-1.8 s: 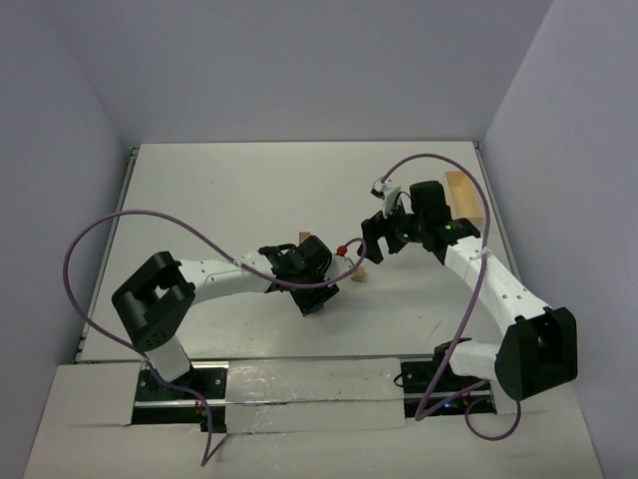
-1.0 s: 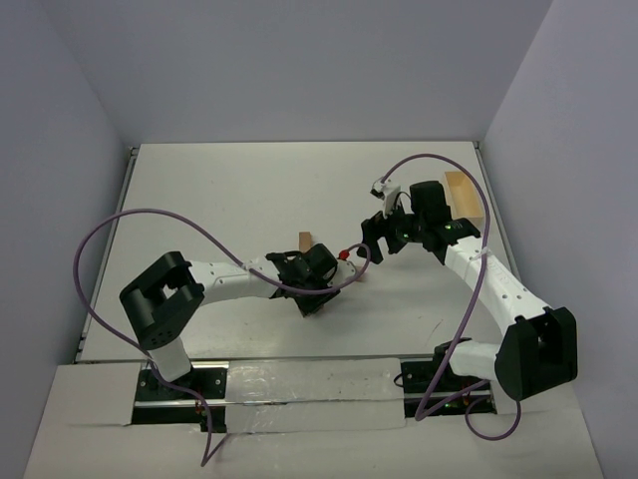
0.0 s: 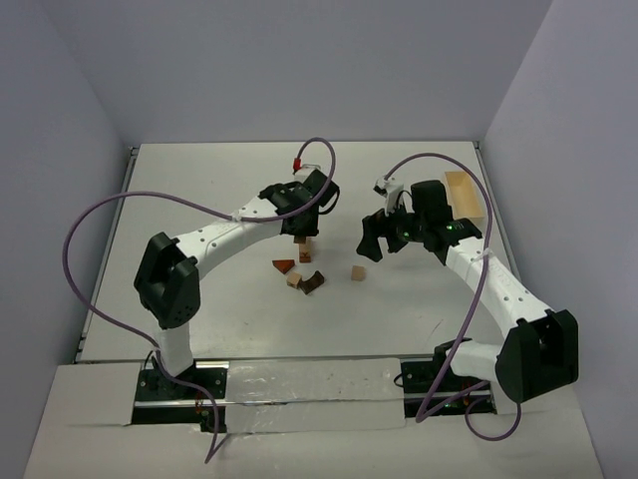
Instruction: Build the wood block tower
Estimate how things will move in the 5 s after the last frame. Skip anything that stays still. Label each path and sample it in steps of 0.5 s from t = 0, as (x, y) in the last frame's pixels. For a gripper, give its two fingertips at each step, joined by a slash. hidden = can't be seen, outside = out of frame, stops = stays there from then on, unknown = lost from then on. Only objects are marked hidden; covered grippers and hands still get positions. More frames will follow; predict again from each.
robot's left gripper: (295, 228)/(306, 229) (295, 233)/(305, 233) (297, 233)/(307, 232) (298, 233)/(308, 233) (297, 236)/(307, 235) (298, 237)/(308, 237) (292, 238)/(315, 237) (290, 228)/(318, 228) (238, 198)/(259, 199) (237, 215)/(258, 215) (236, 214)/(257, 215)
robot's right gripper: (358, 249)/(379, 234) (357, 247)/(379, 233) (357, 247)/(378, 233) (356, 245)/(378, 231) (356, 246)/(377, 232) (356, 246)/(377, 232) (356, 246)/(377, 232) (355, 248)/(375, 234) (330, 293)/(330, 267) (313, 296)/(303, 275) (312, 298)/(303, 280)

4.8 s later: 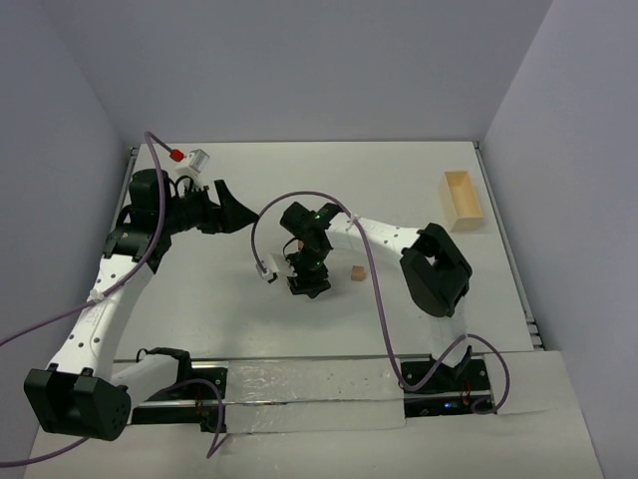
dark brown arch block: hidden hidden hidden hidden (312, 253) (306, 237) (301, 227) stops
robot's left gripper: (236, 214)/(257, 215) (236, 214)/(257, 215) (236, 214)/(257, 215) (230, 212)/(251, 213) (207, 197)/(231, 221) (261, 232)/(276, 273) (284, 229)/(307, 267) (270, 215)/(302, 245) (274, 216)/(305, 246) (280, 215)/(311, 247) (284, 217)/(308, 241)
robot's right gripper: (312, 298)/(302, 280) (313, 295)/(305, 278) (315, 298)/(306, 282) (312, 305)/(307, 295) (306, 260)/(300, 250) (298, 241)/(293, 236) (290, 227)/(287, 226) (292, 224)/(289, 224) (292, 224)/(289, 224) (288, 228)/(286, 227) (287, 229)/(285, 229)

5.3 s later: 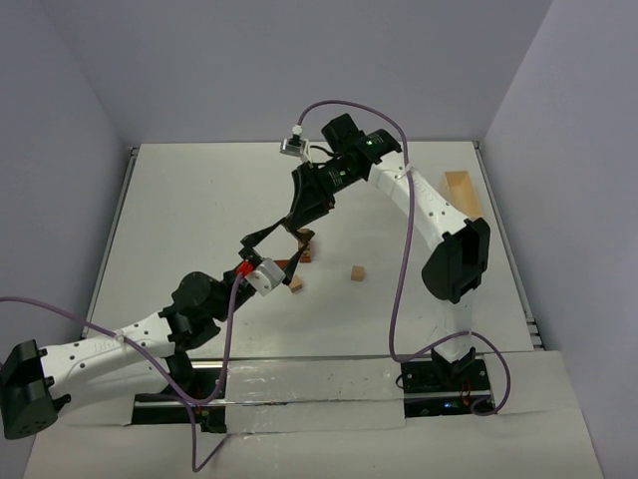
dark brown arch block: (298, 228) (285, 236) hidden (240, 235) (241, 246) (247, 248) stops
robot's left gripper: (287, 218)/(307, 240) (271, 224)/(288, 250) (239, 210)/(249, 234) (242, 222)/(244, 241) (240, 231)/(244, 248) (247, 240)/(251, 256) (252, 234)/(257, 258) (235, 222)/(240, 249) (244, 227)/(245, 255) (245, 227)/(245, 255) (247, 236)/(247, 259)
robot's right gripper: (288, 230)/(284, 230) (300, 202)/(298, 202) (327, 187)/(339, 172) (331, 205)/(345, 190) (333, 212)/(347, 197) (334, 214)/(347, 198) stops

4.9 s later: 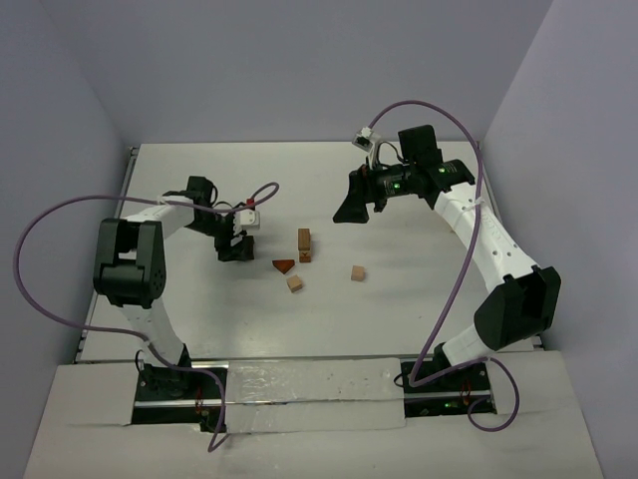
dark brown arch block: (248, 247) (249, 249) (278, 234) (293, 229) (298, 236) (301, 236) stops
robot's left gripper: (247, 235)/(247, 259) (248, 239)/(248, 257) (274, 220)/(276, 242) (289, 219)/(293, 238) (295, 227)/(298, 246) (299, 226)/(300, 245) stops
robot's right gripper: (334, 218)/(347, 203) (334, 218)/(347, 203) (334, 219)/(347, 203) (346, 214)/(363, 197) (353, 213)/(371, 196) stops

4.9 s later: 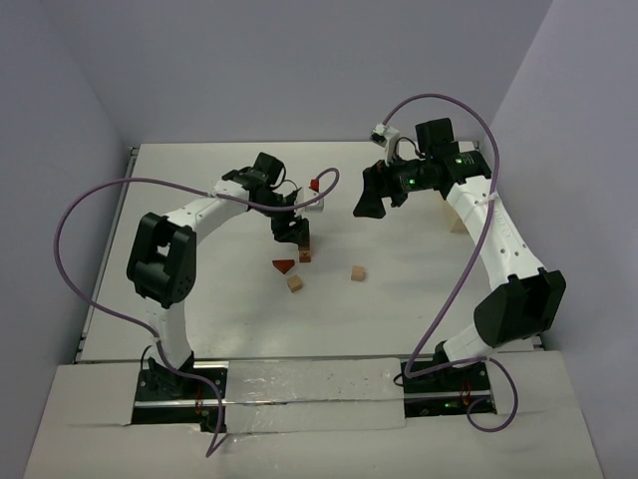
robot's left gripper: (301, 224)/(302, 242) (301, 224)/(302, 242) (301, 224)/(302, 242) (301, 222)/(301, 249) (279, 180)/(287, 213) (241, 213)/(256, 238) (240, 220)/(257, 244) stops
robot's right gripper: (354, 212)/(372, 196) (354, 213)/(372, 197) (354, 213)/(371, 197) (354, 214)/(371, 198) (364, 228)/(377, 214) (366, 264)/(369, 257) (353, 278)/(357, 267) (351, 278)/(355, 266) (351, 277)/(355, 264) (352, 276)/(357, 256) (352, 274)/(355, 262)

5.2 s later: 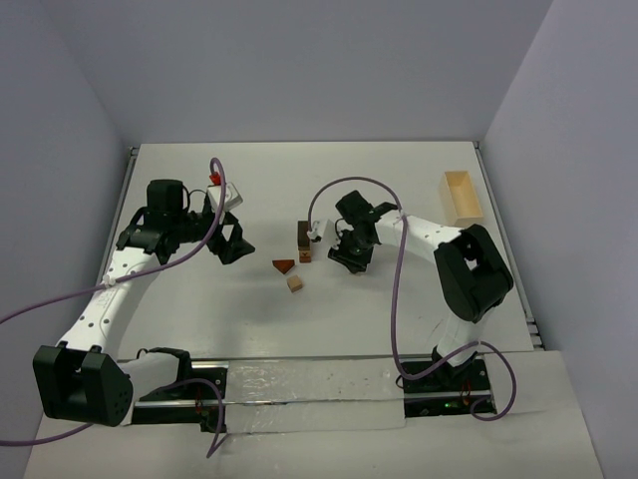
light wood cube: (359, 269) (343, 246) (325, 216) (316, 212) (309, 215) (305, 220) stops
robot's left gripper: (239, 221)/(255, 247) (235, 219)/(254, 241) (230, 216)/(253, 234) (204, 211)/(233, 218) (200, 211)/(229, 215) stops
robot's right gripper: (352, 271)/(355, 262) (324, 226)/(332, 219) (319, 207)/(331, 206) (311, 206)/(323, 206) (304, 210)/(315, 210) (301, 216)/(312, 216) (300, 218)/(311, 217) stops

